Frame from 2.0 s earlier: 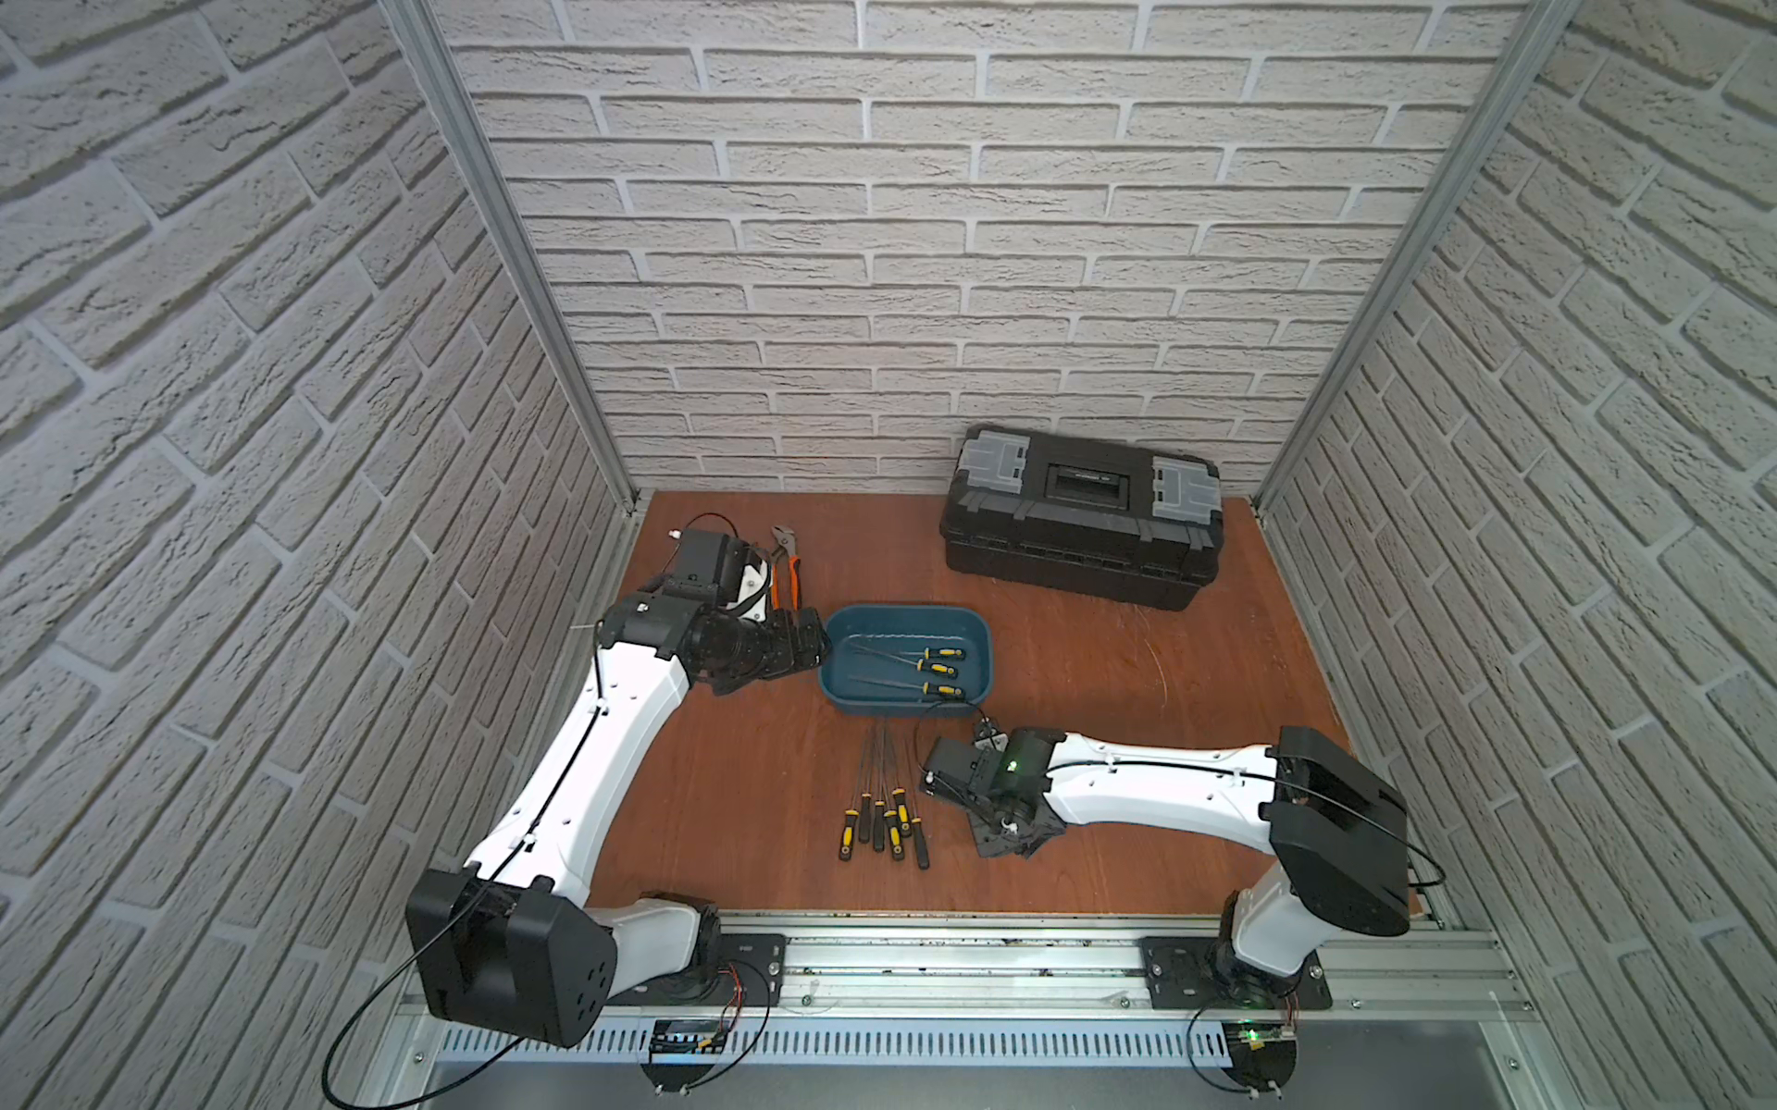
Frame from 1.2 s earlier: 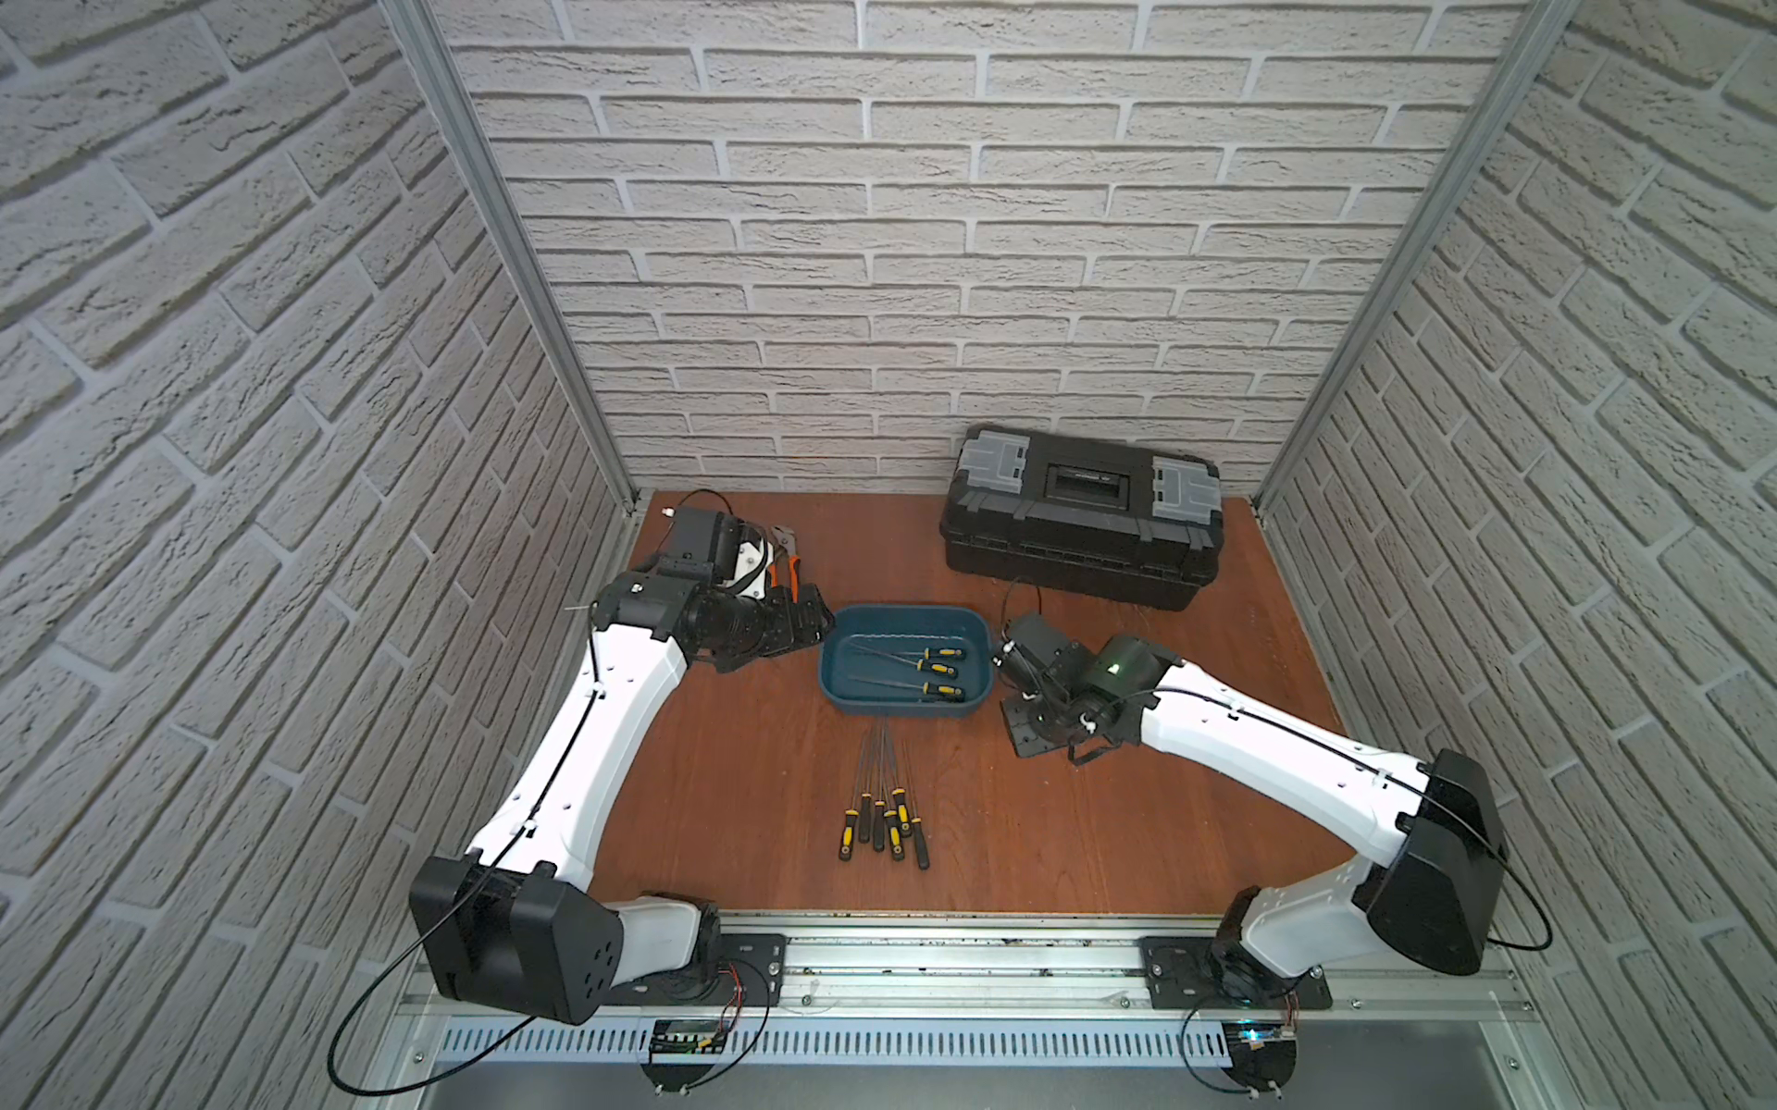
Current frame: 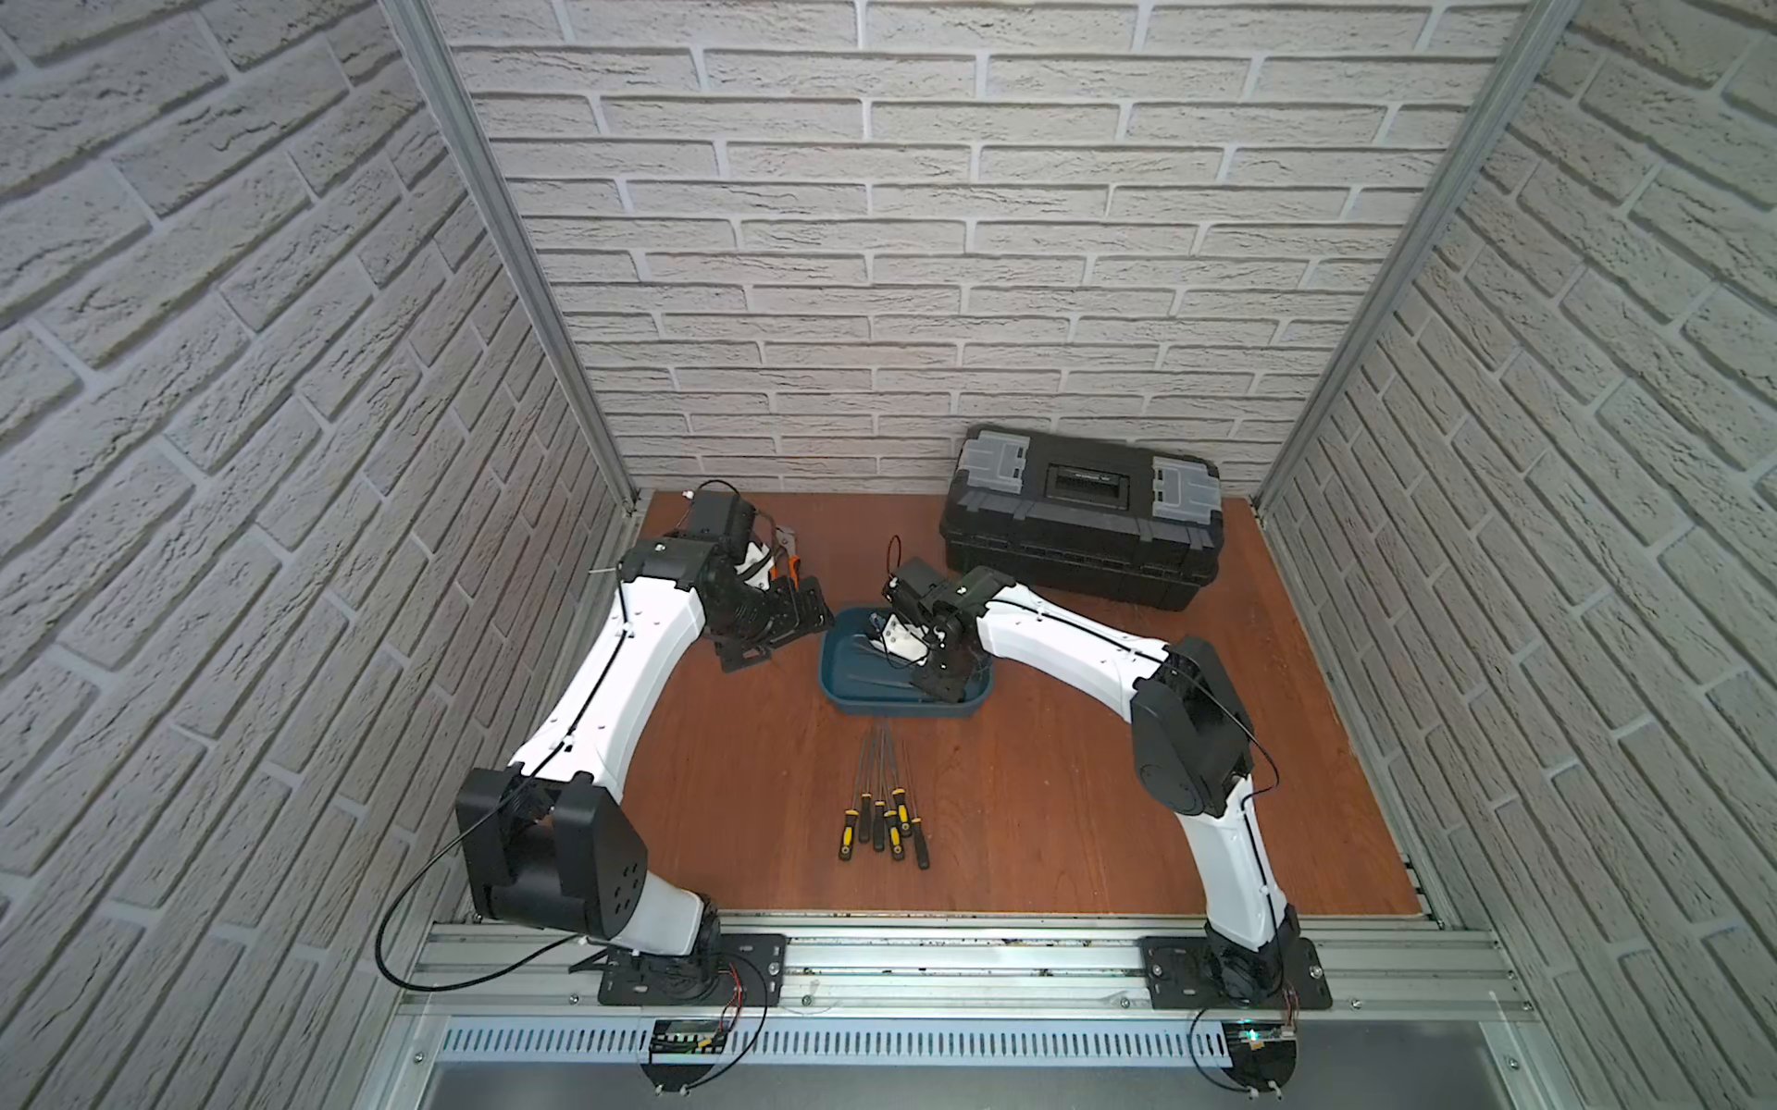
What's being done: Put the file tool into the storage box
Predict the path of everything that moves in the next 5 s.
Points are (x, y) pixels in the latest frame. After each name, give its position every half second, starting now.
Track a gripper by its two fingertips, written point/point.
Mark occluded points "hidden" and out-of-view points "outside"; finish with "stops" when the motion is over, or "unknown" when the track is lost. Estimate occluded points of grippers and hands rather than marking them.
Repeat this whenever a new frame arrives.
file with black and yellow handle: (914, 816) (914, 816) (914, 816) (914, 816) (914, 816) (914, 816) (914, 816) (914, 816) (915, 812) (927, 780) (932, 751)
robot's left gripper: (772, 653)/(835, 625) (773, 657)/(837, 629) (770, 656)/(834, 628) (760, 677)/(828, 654) (777, 737)/(846, 721) (784, 750)/(853, 731) (779, 753)/(848, 732) (777, 753)/(846, 732) (775, 747)/(844, 726) (764, 712)/(836, 694) (740, 704)/(813, 682)
robot's right gripper: (938, 683)/(942, 674) (938, 689)/(941, 681) (935, 675)/(946, 654) (941, 653)/(970, 633) (948, 747)/(983, 737) (928, 824)/(962, 815) (916, 850)/(946, 840) (928, 852)/(951, 844) (939, 849)/(950, 845) (954, 829)/(963, 823) (970, 814)/(979, 807)

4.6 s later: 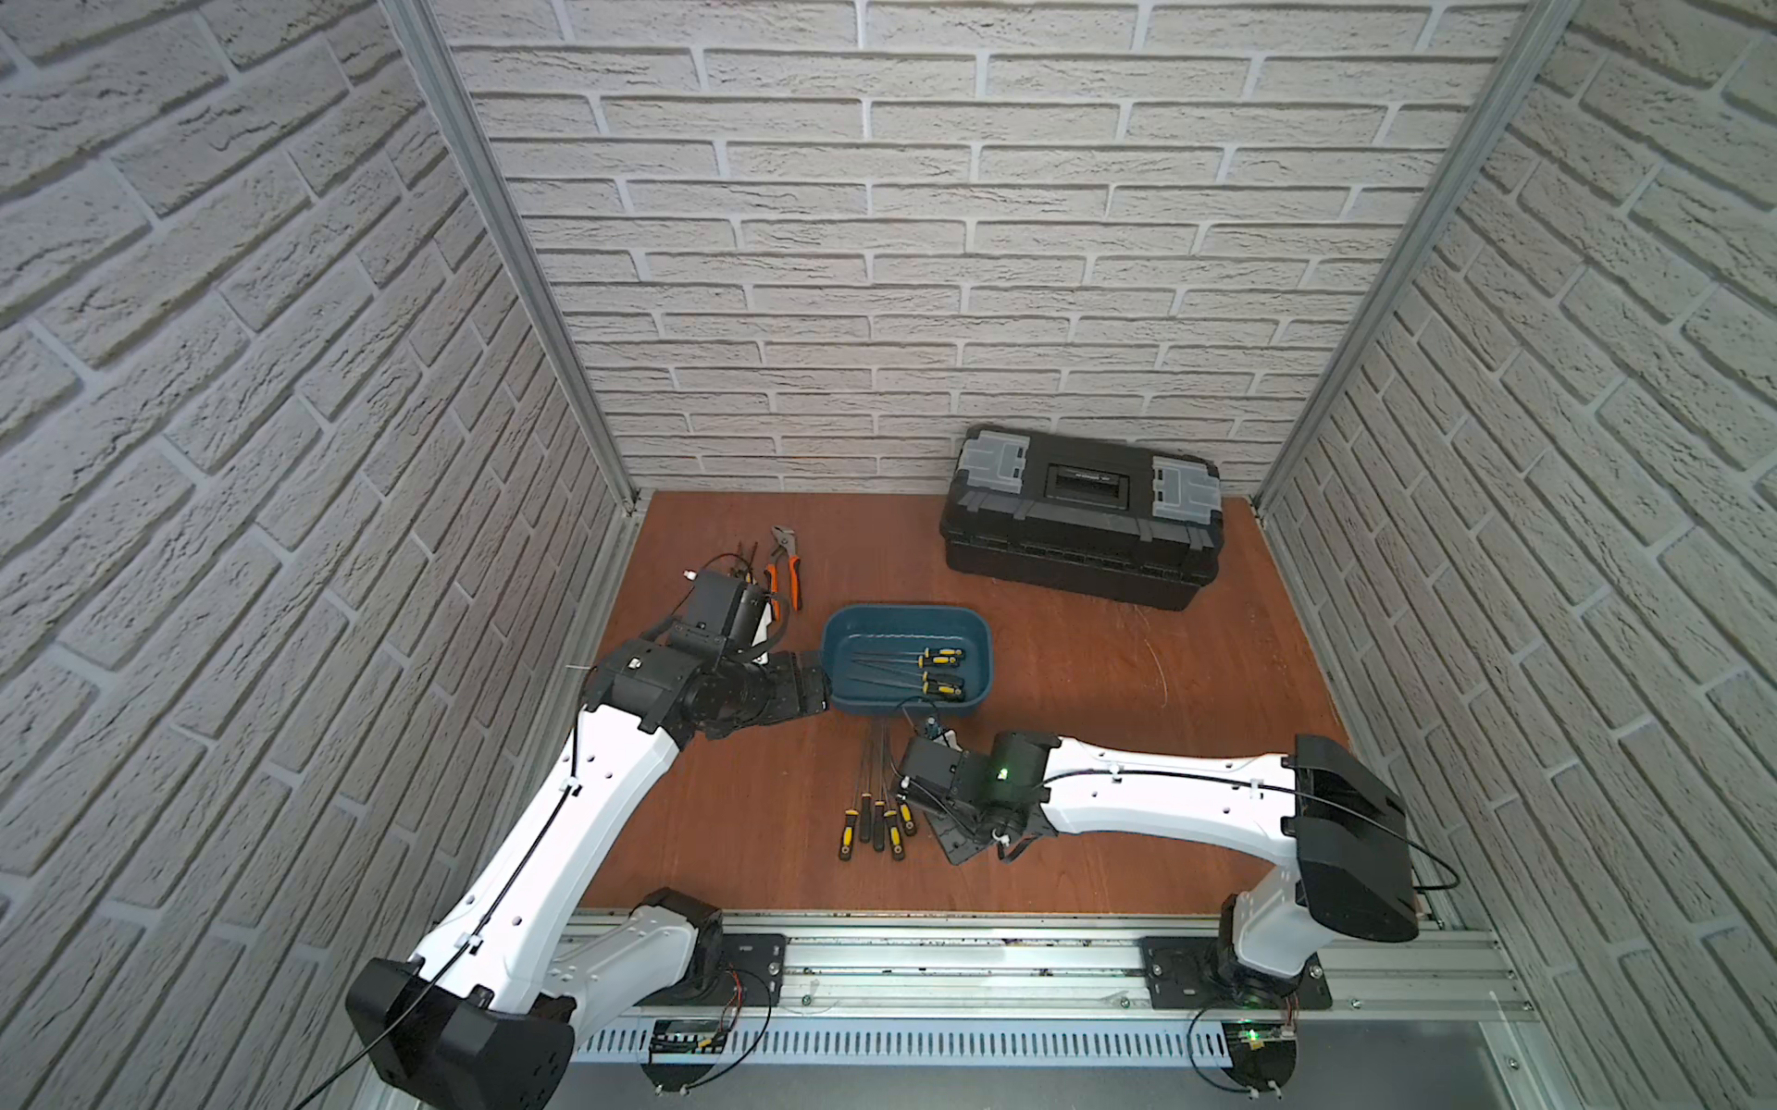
file with black and yellow handle: (930, 771) (933, 744) (919, 663) (900, 653) (905, 647) (911, 644) (913, 644) (919, 657) stops
robot's left gripper: (757, 707)/(829, 688) (737, 703)/(810, 680) (746, 687)/(816, 664) (738, 654)/(806, 629) (742, 647)/(809, 623) (743, 648)/(810, 624) (744, 649)/(811, 625) (746, 658)/(813, 633) (749, 669)/(815, 643) (763, 706)/(829, 681) (784, 747)/(851, 728)
robot's right gripper: (958, 825)/(967, 819) (964, 800)/(972, 792) (950, 700)/(957, 693) (928, 704)/(933, 695) (930, 683)/(934, 674) (942, 637)/(947, 630) (943, 665)/(946, 657) (944, 695)/(947, 688) (944, 684)/(958, 662) (961, 655)/(991, 641) (932, 782)/(961, 774)

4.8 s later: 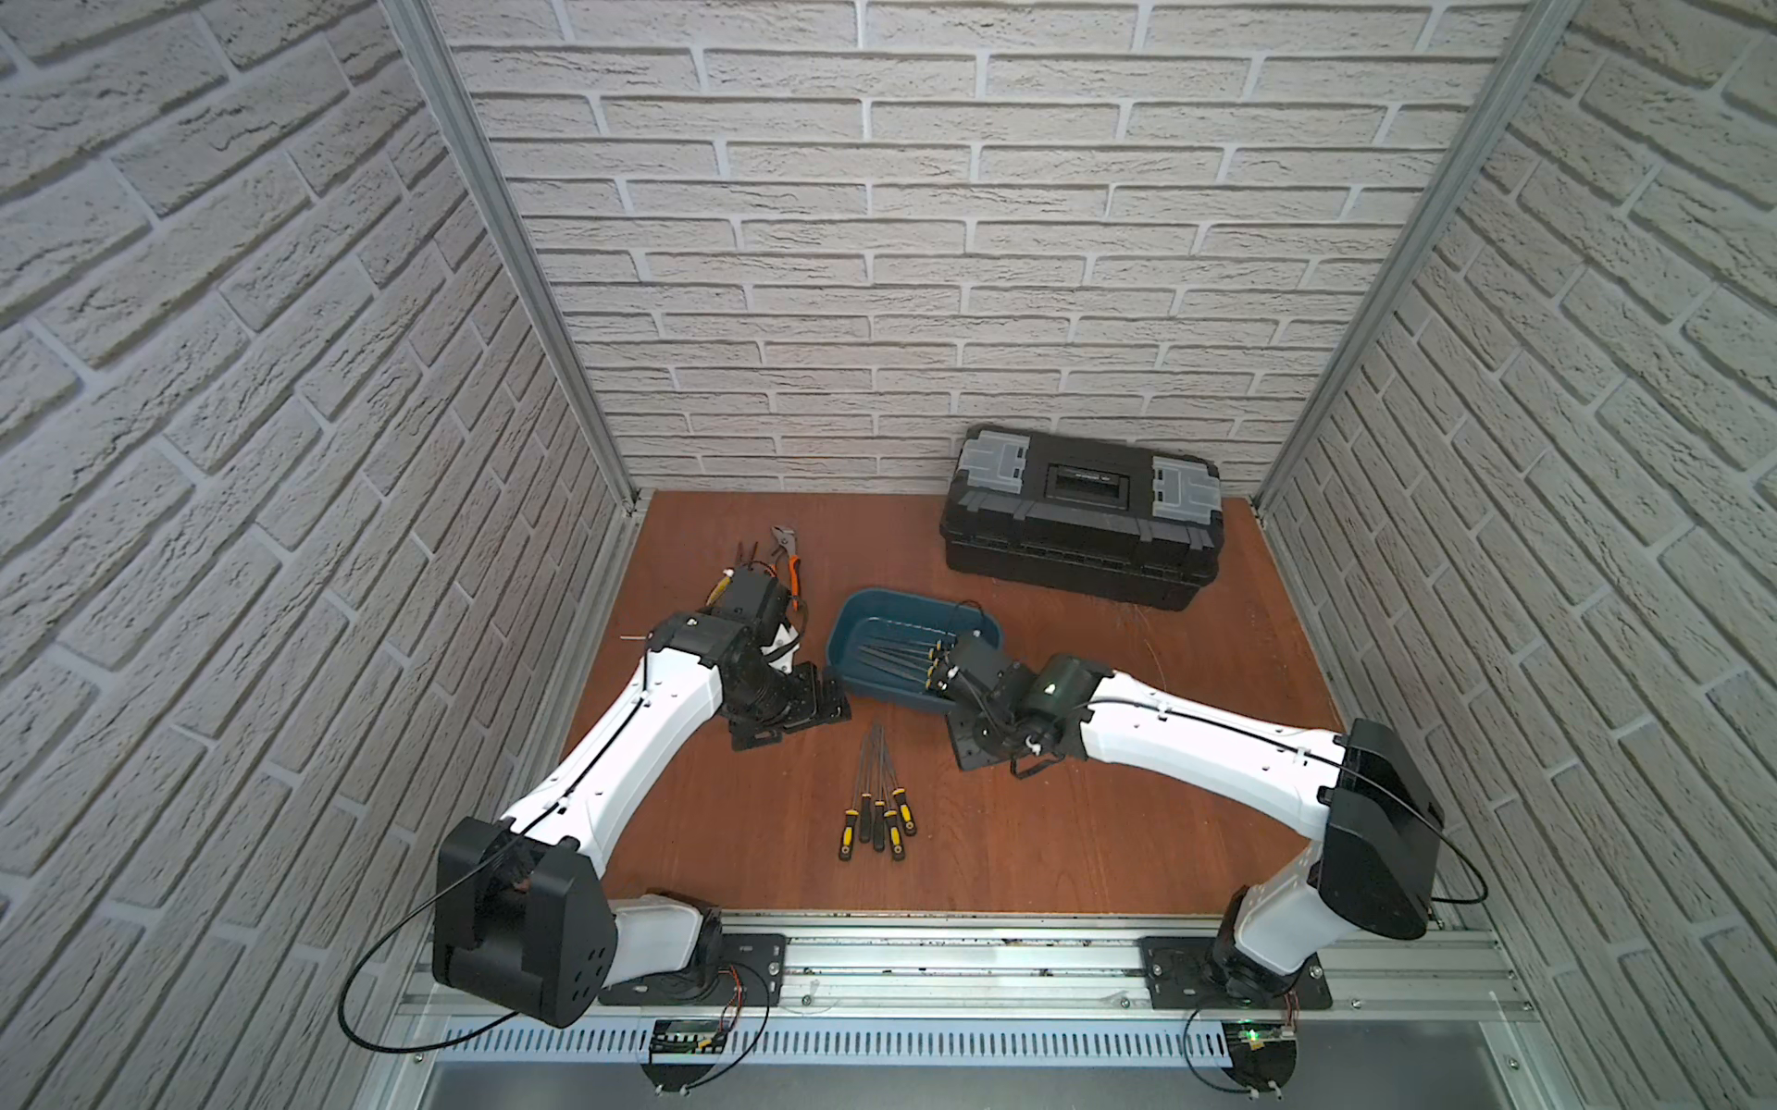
file with black and yellow handle: (897, 785) hidden hidden hidden hidden hidden hidden hidden (922, 675) (915, 657) (914, 662)
robot's left gripper: (783, 737)/(849, 716) (766, 752)/(834, 730) (757, 751)/(824, 726) (757, 751)/(825, 728) (758, 747)/(826, 724) (758, 737)/(826, 714) (758, 735)/(826, 712) (756, 724)/(824, 700) (761, 678)/(827, 652) stops
robot's right gripper: (955, 743)/(987, 735) (914, 813)/(938, 805) (893, 815)/(916, 807) (903, 814)/(923, 807) (908, 816)/(928, 808) (922, 814)/(932, 809) (964, 823)/(973, 816) (975, 803)/(983, 795) (947, 702)/(955, 693) (941, 685)/(946, 677) (933, 697)/(944, 678)

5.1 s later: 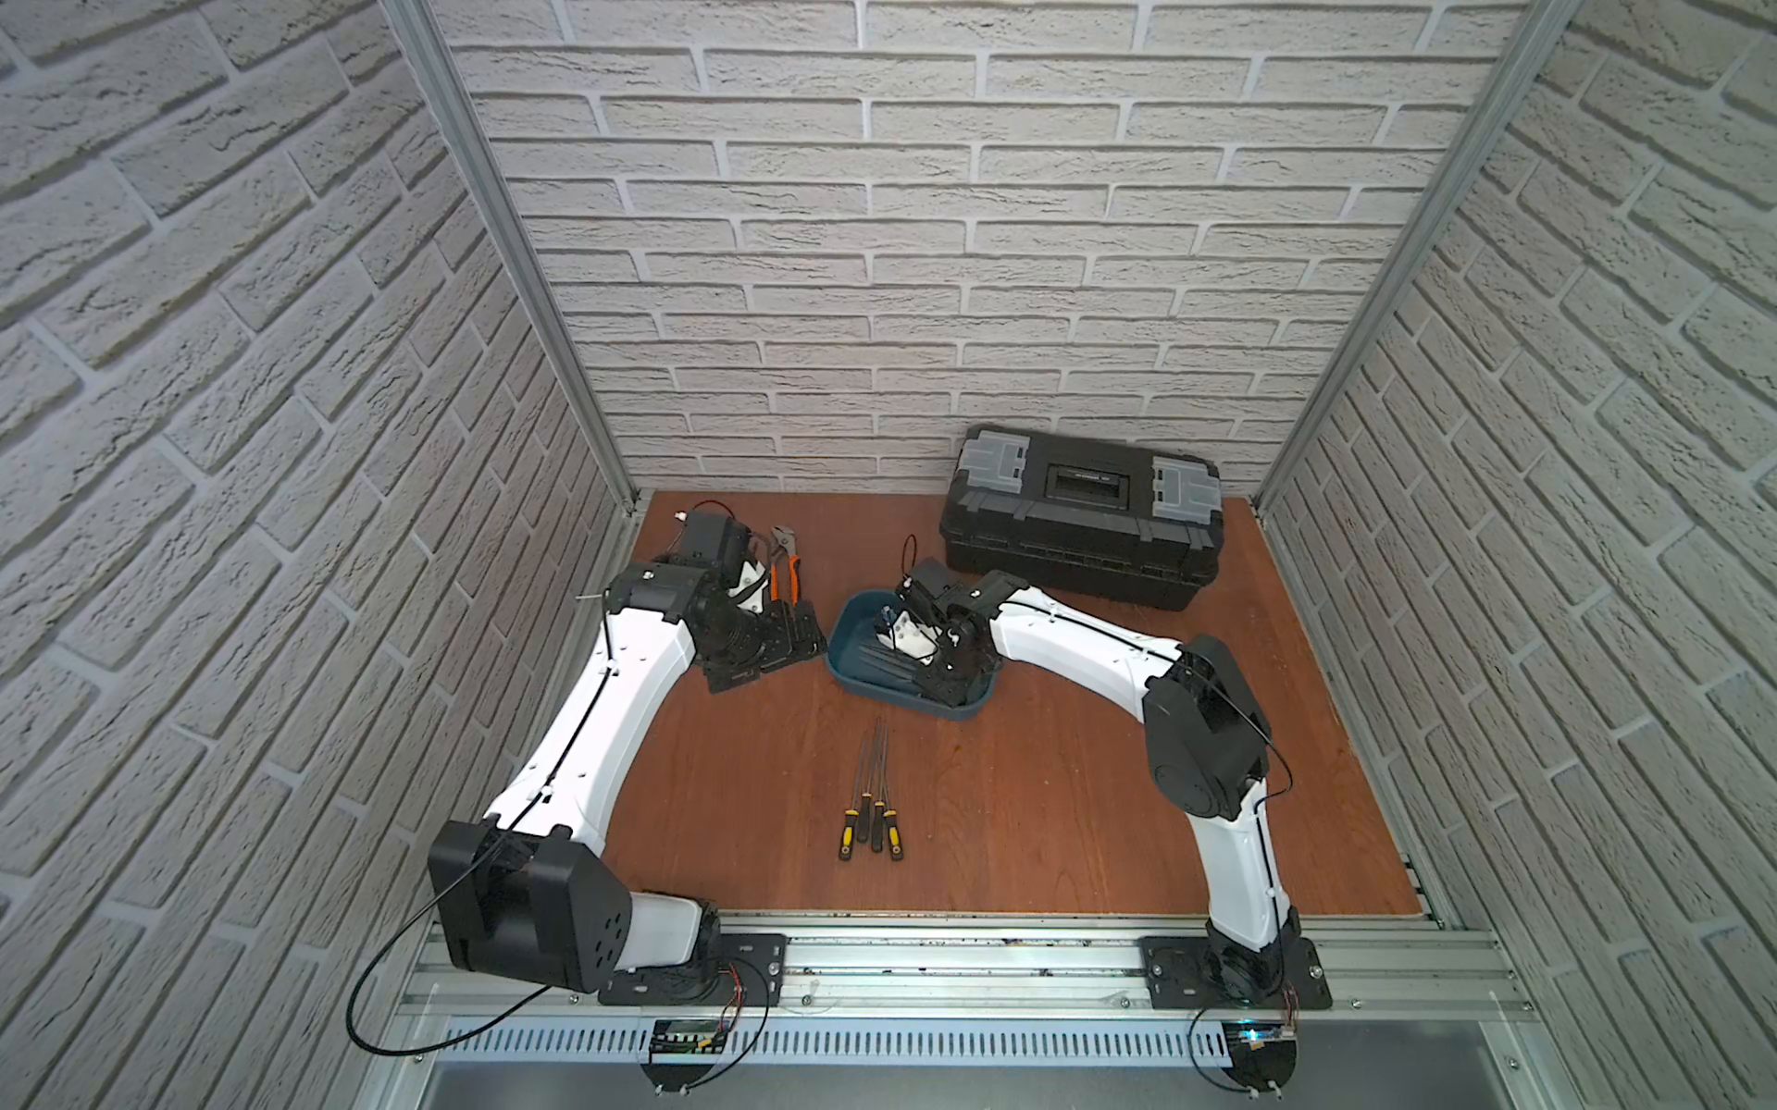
file with black and yellow handle: (891, 810) (891, 810) (891, 810) (891, 810) (891, 810) hidden hidden hidden hidden hidden (921, 725)
robot's left gripper: (759, 673)/(825, 648) (760, 673)/(826, 648) (758, 732)/(823, 706) (765, 758)/(831, 732) (762, 757)/(828, 731) (761, 753)/(828, 728) (762, 749)/(828, 724) (758, 746)/(826, 723) (760, 744)/(827, 721) (760, 729)/(827, 706) (746, 723)/(812, 696)
robot's right gripper: (931, 697)/(944, 675) (933, 675)/(961, 651) (946, 752)/(987, 739) (899, 825)/(932, 813) (882, 840)/(913, 827) (917, 841)/(945, 829) (908, 839)/(937, 823) (910, 839)/(933, 825) (930, 834)/(939, 827) (959, 817)/(969, 809) (979, 782)/(987, 773)

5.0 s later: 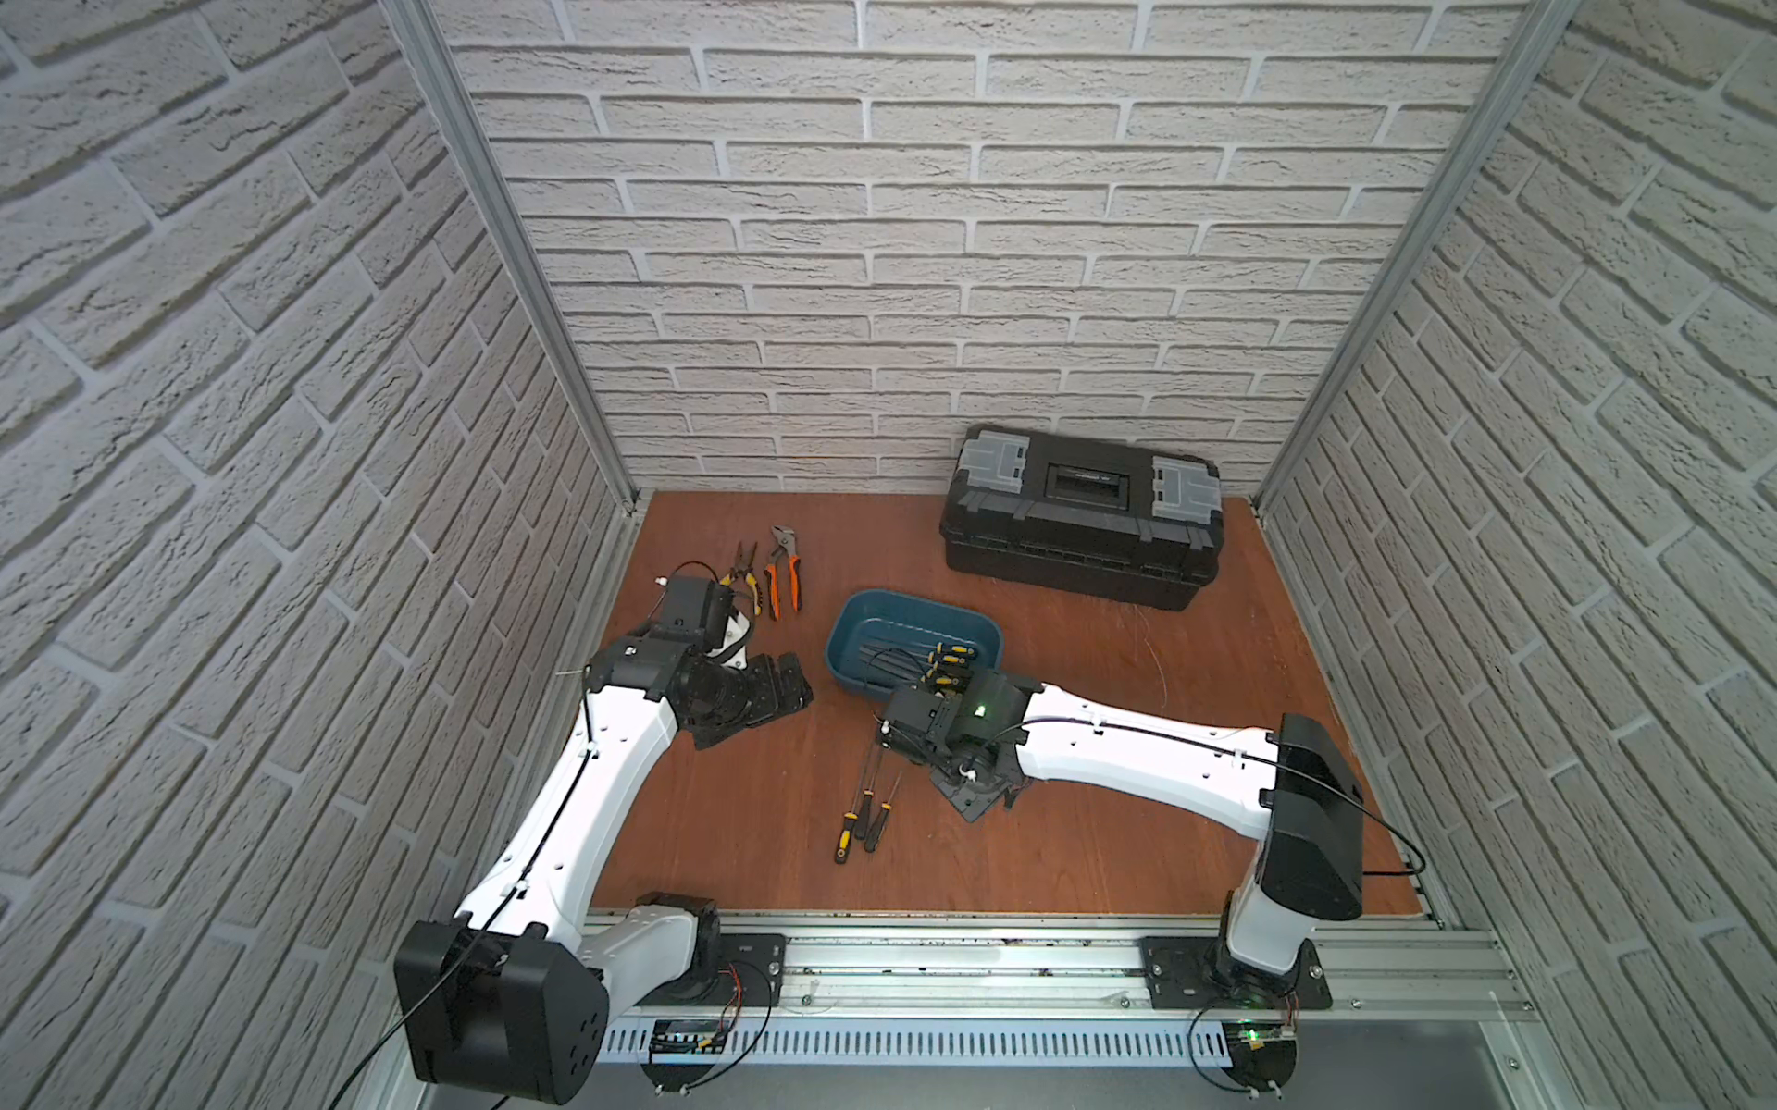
file with black and yellow handle: (922, 721) (927, 674) (914, 644) (912, 658) (920, 670) stops
robot's left gripper: (744, 722)/(811, 695) (743, 720)/(808, 693) (757, 710)/(819, 680) (758, 689)/(821, 658) (766, 686)/(829, 657) (772, 715)/(836, 686) (766, 731)/(831, 703) (744, 730)/(810, 700) (739, 728)/(805, 697) (759, 759)/(826, 732) (764, 774)/(830, 746)
robot's right gripper: (980, 779)/(989, 770) (973, 728)/(982, 719) (941, 677)/(948, 670) (932, 703)/(938, 694) (930, 698)/(950, 674) (969, 704)/(1005, 696) (902, 792)/(939, 784) (886, 801)/(924, 792) (894, 810)/(930, 800) (945, 819)/(980, 809) (888, 809)/(927, 802)

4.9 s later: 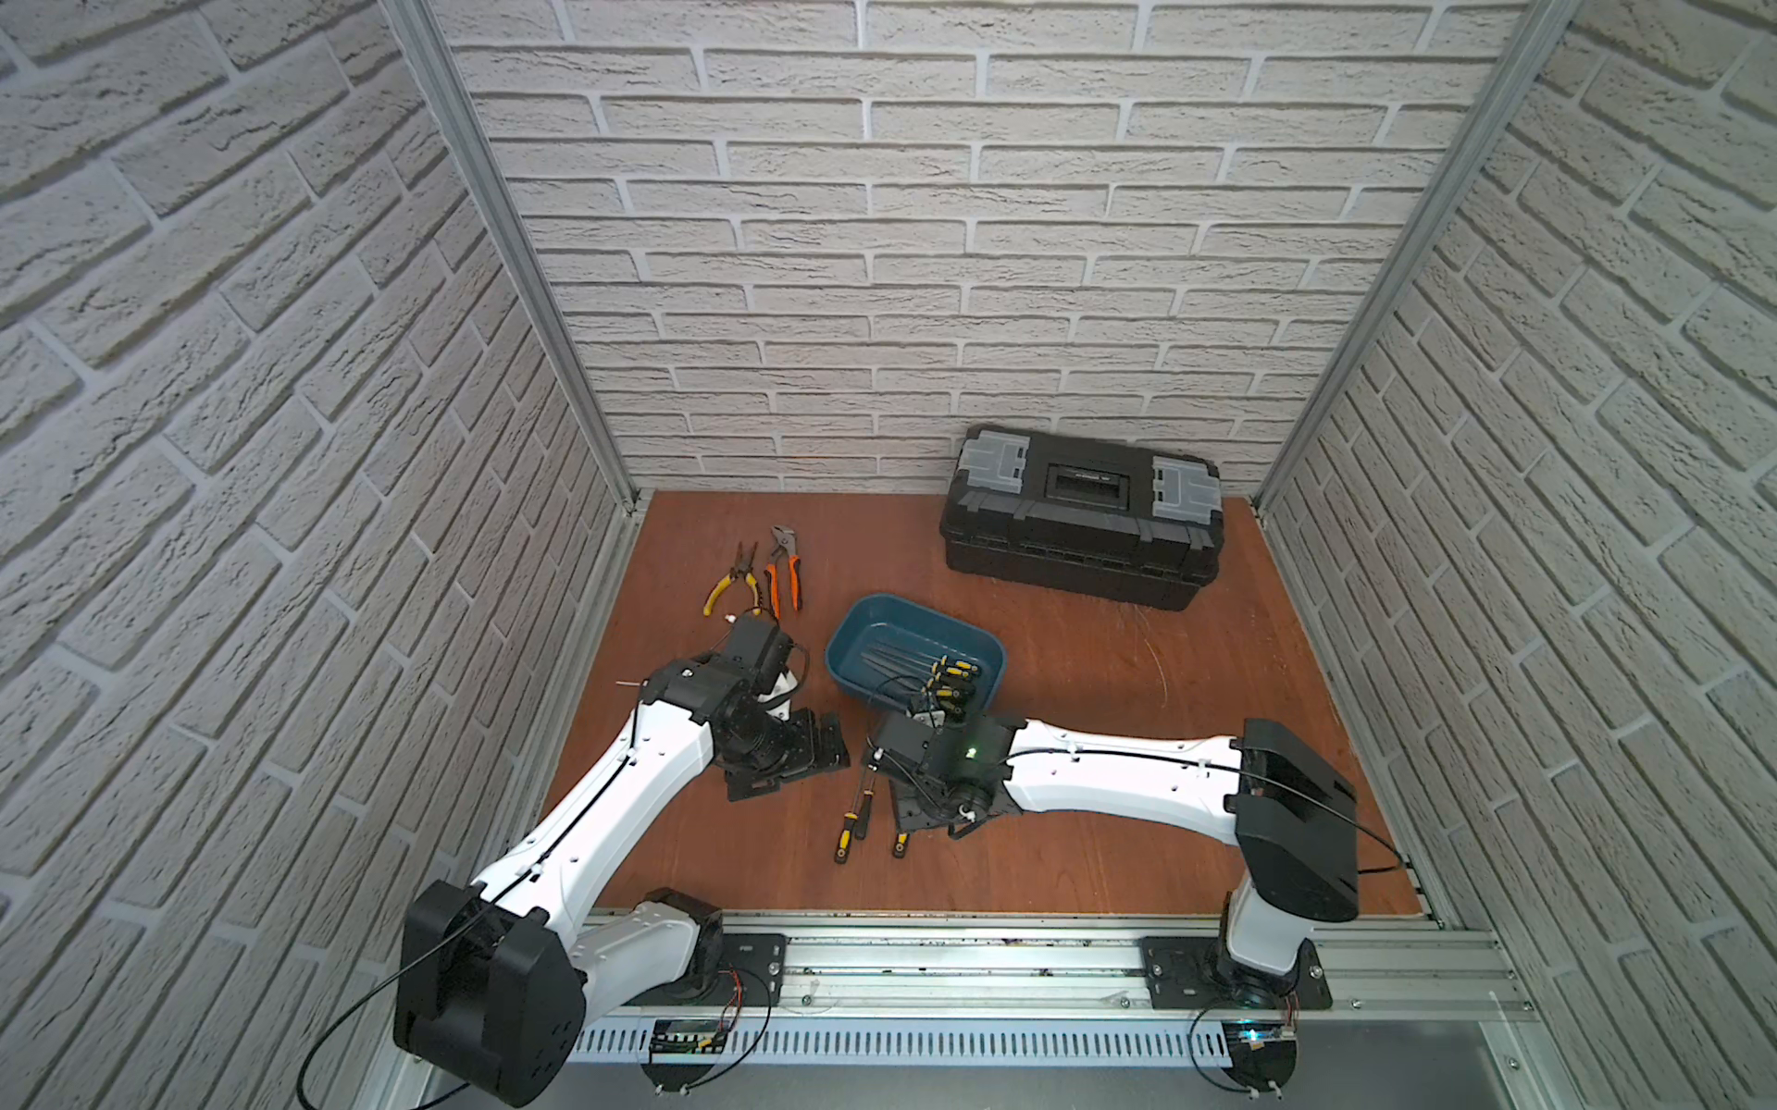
file with black and yellow handle: (908, 805) (908, 805) (908, 805) (908, 805) (911, 808) hidden hidden (922, 749) (921, 678) stops
robot's left gripper: (779, 785)/(847, 762) (732, 755)/(793, 716) (752, 755)/(815, 721) (708, 665)/(768, 629) (725, 694)/(785, 659) (744, 703)/(808, 673) (736, 709)/(801, 678) (730, 711)/(797, 678) (760, 629)/(821, 596) (773, 616)/(830, 583) (776, 615)/(832, 582)
robot's right gripper: (901, 808)/(940, 802) (899, 824)/(937, 816) (951, 842)/(987, 834) (886, 824)/(924, 814) (917, 839)/(951, 830) (935, 843)/(959, 833) (933, 838)/(942, 832) (951, 829)/(958, 821) (940, 717)/(947, 711) (928, 693)/(934, 687) (919, 716)/(936, 695)

